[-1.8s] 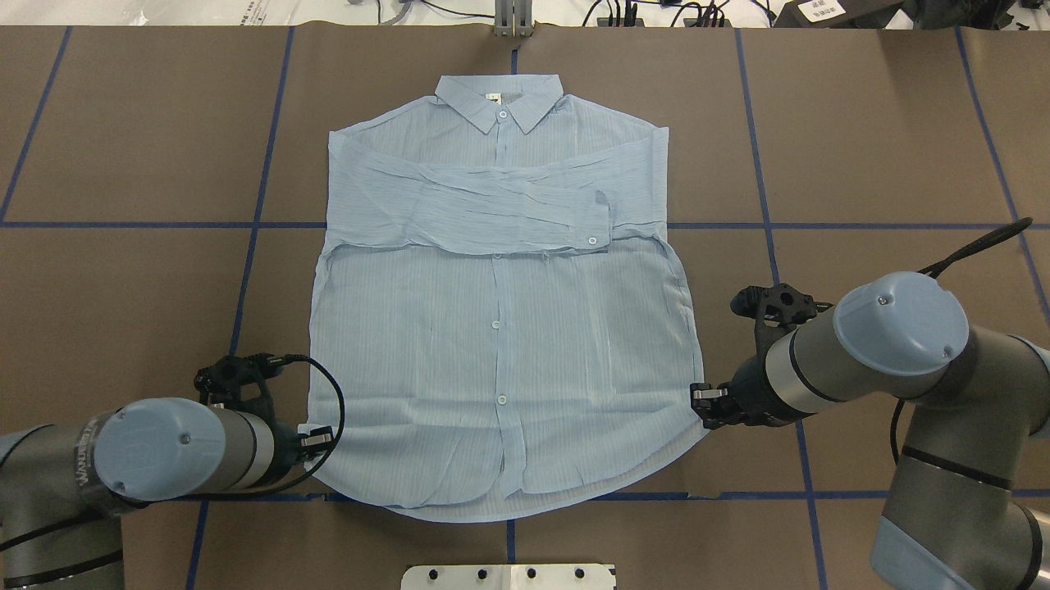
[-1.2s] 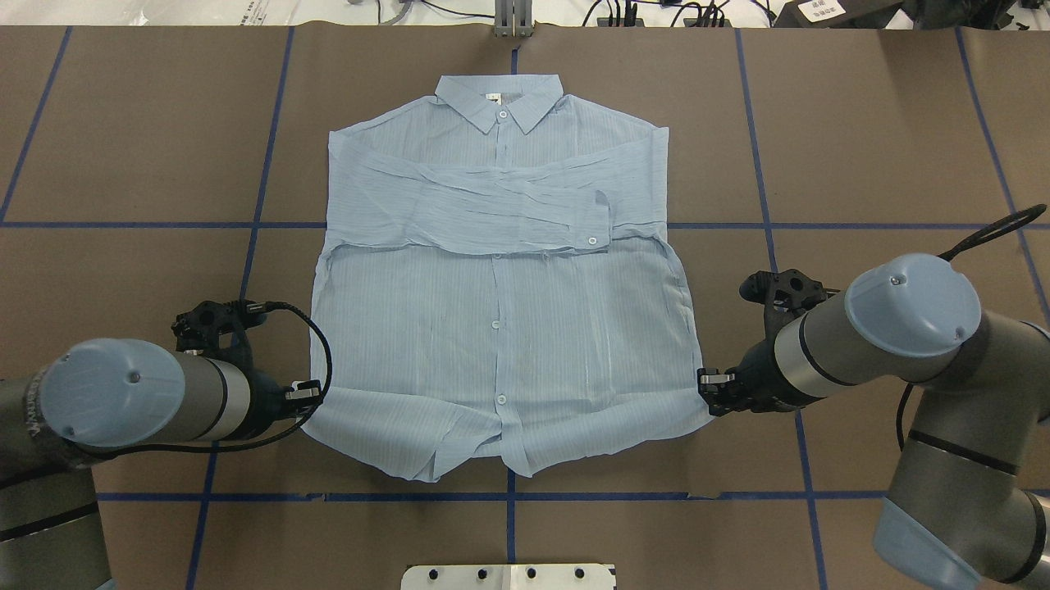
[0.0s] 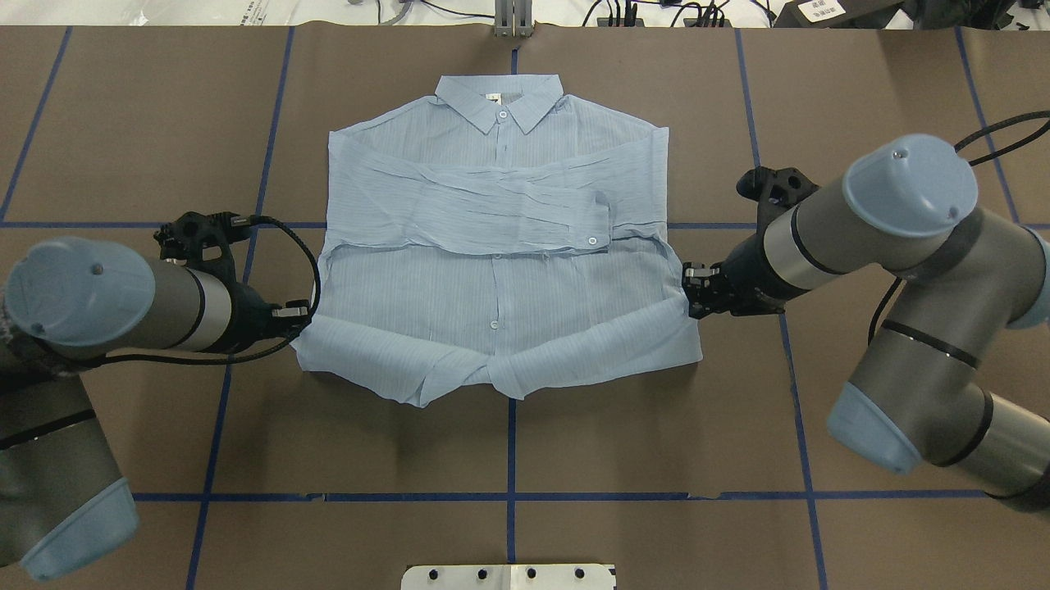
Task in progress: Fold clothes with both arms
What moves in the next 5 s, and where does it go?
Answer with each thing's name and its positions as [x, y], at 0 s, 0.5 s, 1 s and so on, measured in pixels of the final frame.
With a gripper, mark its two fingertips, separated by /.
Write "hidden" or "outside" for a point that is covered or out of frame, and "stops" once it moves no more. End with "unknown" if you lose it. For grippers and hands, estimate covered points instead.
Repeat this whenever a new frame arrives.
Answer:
light blue shirt: [500, 244] [502, 222] [500, 204] [500, 188] stops
robot's left gripper: [295, 331]/[296, 331] [313, 263]/[313, 263] [299, 186]/[299, 186] [305, 128]/[305, 128] [317, 114]/[318, 114] [322, 114]/[322, 114] [320, 112]/[335, 107] [291, 105]/[342, 87] [285, 106]/[337, 88] stops
robot's right gripper: [693, 313]/[693, 313] [692, 216]/[692, 216] [692, 133]/[692, 133] [678, 87]/[678, 87] [666, 85]/[666, 85] [660, 98]/[660, 98] [628, 91]/[650, 100] [625, 118]/[679, 136] [641, 209]/[695, 224] [647, 229]/[697, 242] [657, 232]/[683, 239]

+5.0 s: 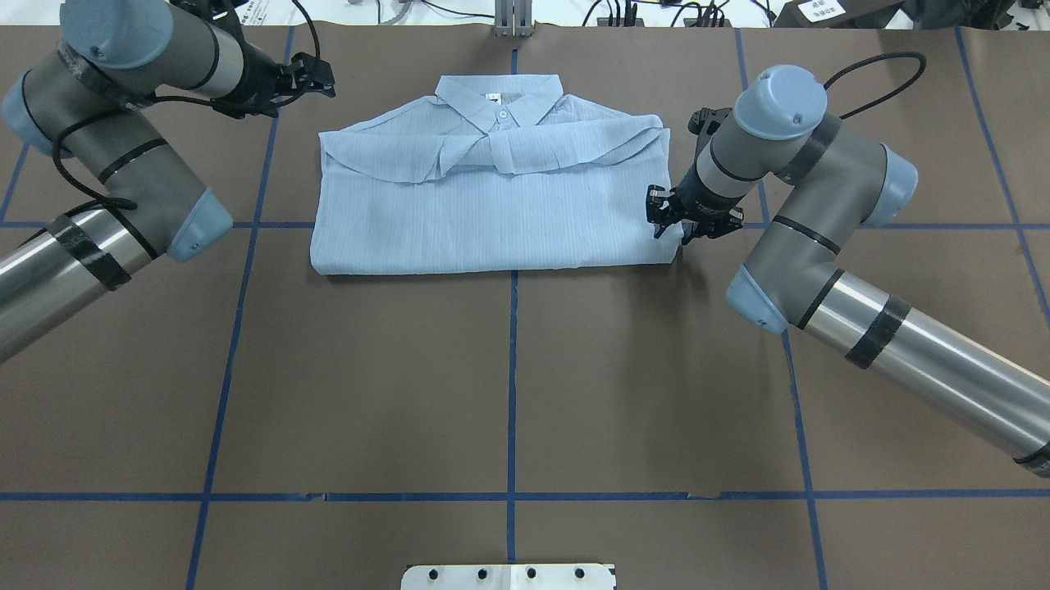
light blue shirt: [495, 188] [495, 188] [495, 188] [501, 191] [531, 206] [612, 263] [629, 303] [645, 343] [661, 383] stops
robot's left gripper: [279, 110]/[331, 92] [278, 111]/[330, 93] [278, 111]/[330, 94] [279, 111]/[331, 94] [280, 111]/[332, 93] [281, 111]/[333, 93] [282, 115]/[334, 97] [290, 120]/[342, 103] [361, 200]/[410, 175] [417, 286]/[464, 260] [429, 311]/[471, 289]
robot's right gripper: [656, 233]/[684, 240] [662, 228]/[682, 233] [666, 227]/[680, 231] [681, 231]/[681, 231] [723, 267]/[723, 267] [792, 377]/[792, 377] [778, 564]/[778, 564] [757, 570]/[780, 567] [695, 395]/[756, 400] [683, 299]/[745, 310] [675, 291]/[737, 302]

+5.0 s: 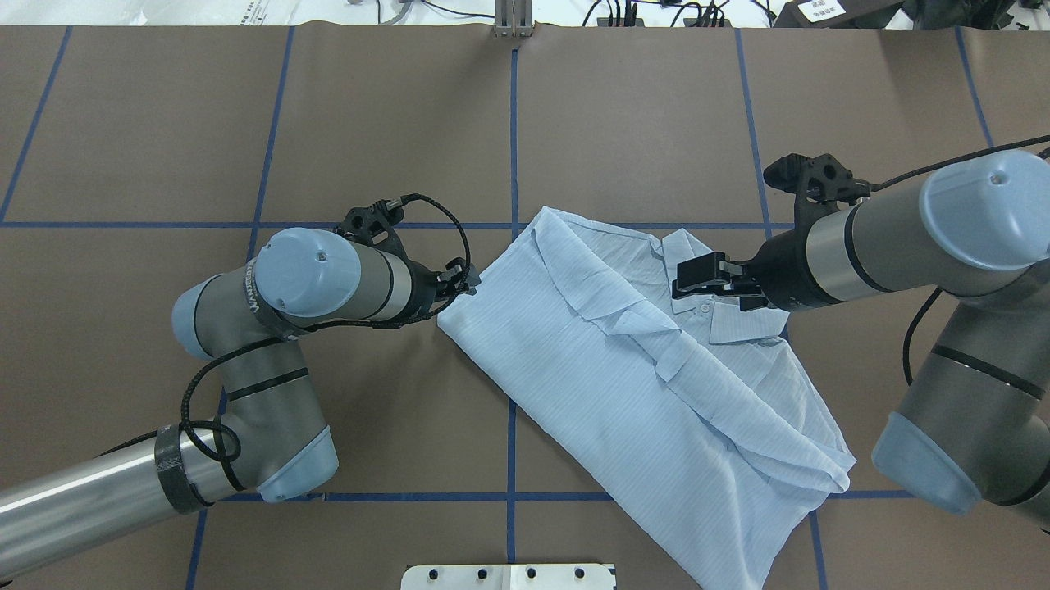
light blue shirt: [661, 383] [661, 383] [661, 383] [660, 382] [660, 381] [627, 360] [572, 324] [551, 291] stops
robot's left gripper: [429, 310]/[471, 288] [433, 313]/[470, 294] [436, 319]/[469, 302] [443, 317]/[463, 306] [452, 309]/[453, 309] [419, 250]/[420, 250] [425, 158]/[425, 157] [443, 101]/[444, 101] [435, 96]/[457, 86] [374, 83]/[422, 64] [292, 114]/[340, 98]
robot's right gripper: [675, 291]/[737, 302] [675, 292]/[737, 303] [675, 292]/[737, 303] [674, 292]/[736, 304] [675, 292]/[737, 304] [676, 289]/[738, 301] [677, 287]/[738, 299] [673, 279]/[735, 292] [667, 271]/[729, 283] [633, 252]/[697, 264] [576, 284]/[644, 281]

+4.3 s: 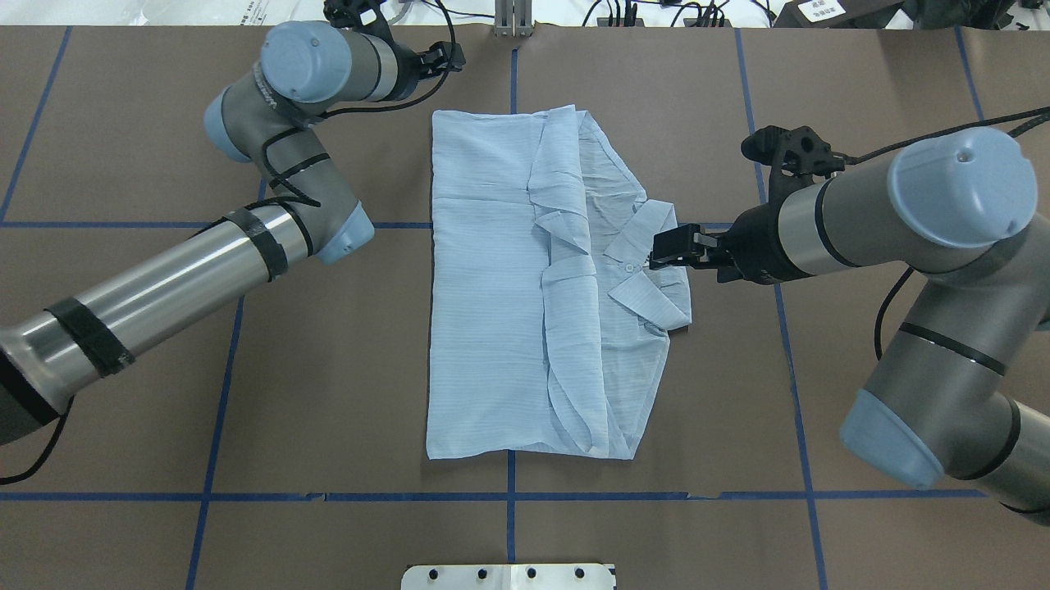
robot's left gripper: [410, 85]/[453, 67] [320, 100]/[369, 83] [275, 125]/[323, 108] [269, 135]/[317, 119] [272, 137]/[319, 120] [275, 137]/[323, 121] [277, 136]/[325, 120] [286, 134]/[334, 118] [297, 137]/[345, 120] stops
robot's right gripper: [653, 262]/[715, 274] [597, 260]/[664, 267] [554, 318]/[620, 301] [537, 374]/[595, 346] [546, 396]/[598, 364] [553, 406]/[605, 373] [558, 409]/[610, 377] [587, 388]/[639, 356] [644, 374]/[696, 342] [687, 362]/[742, 330] [610, 294]/[665, 264]

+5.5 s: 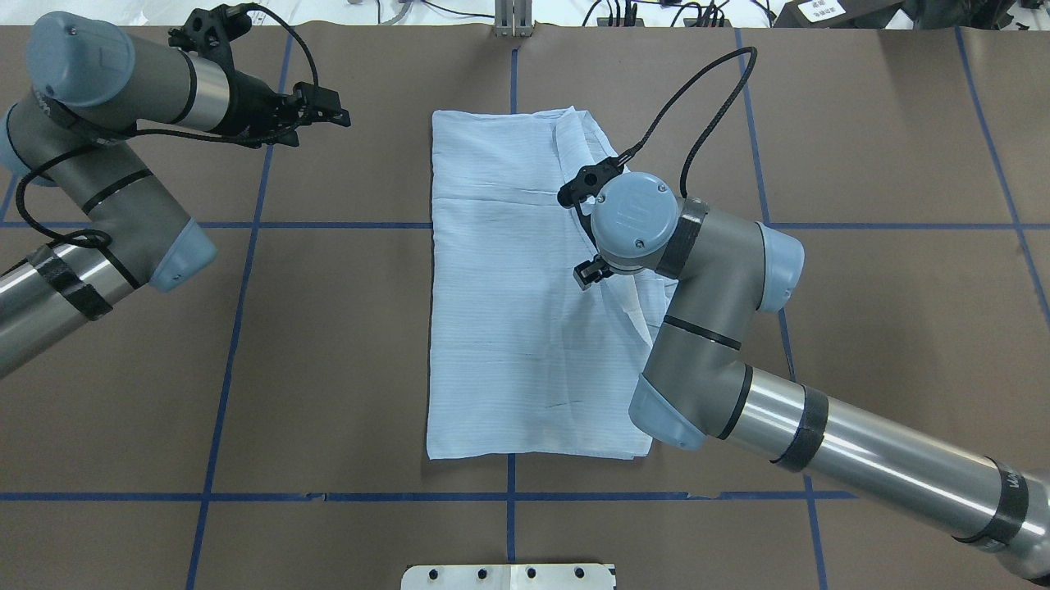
robot's left gripper: [300, 139]/[348, 121] [300, 139]/[347, 122] [301, 139]/[348, 122] [303, 140]/[351, 123] [310, 142]/[357, 125] [314, 140]/[362, 122] [362, 214]/[411, 193] [419, 340]/[474, 314] [418, 420]/[473, 395] [413, 438]/[465, 416] [424, 440]/[459, 424]
robot's right gripper: [599, 274]/[649, 243] [608, 285]/[658, 254] [606, 291]/[656, 260] [619, 290]/[668, 260] [676, 256]/[726, 226] [680, 238]/[732, 208] [671, 253]/[728, 229] [673, 278]/[736, 265] [664, 308]/[728, 298] stops

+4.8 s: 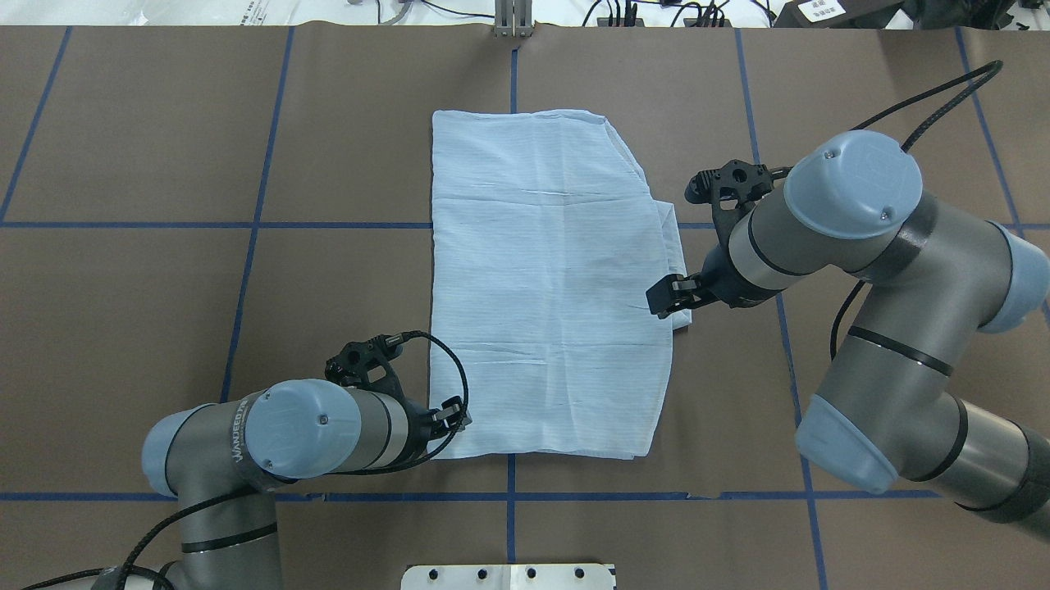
robot's left gripper: [420, 440]/[461, 421] [427, 440]/[458, 426] [427, 444]/[458, 430] [431, 448]/[460, 435] [435, 446]/[453, 438] [446, 441]/[447, 441] stops
robot's right gripper: [661, 311]/[726, 301] [660, 312]/[725, 302] [661, 313]/[726, 302] [661, 313]/[726, 303] [661, 313]/[726, 303] [652, 324]/[718, 320] [611, 374]/[678, 386] [587, 425]/[648, 455] [597, 435]/[655, 466] [594, 437]/[652, 468] [588, 439]/[646, 469]

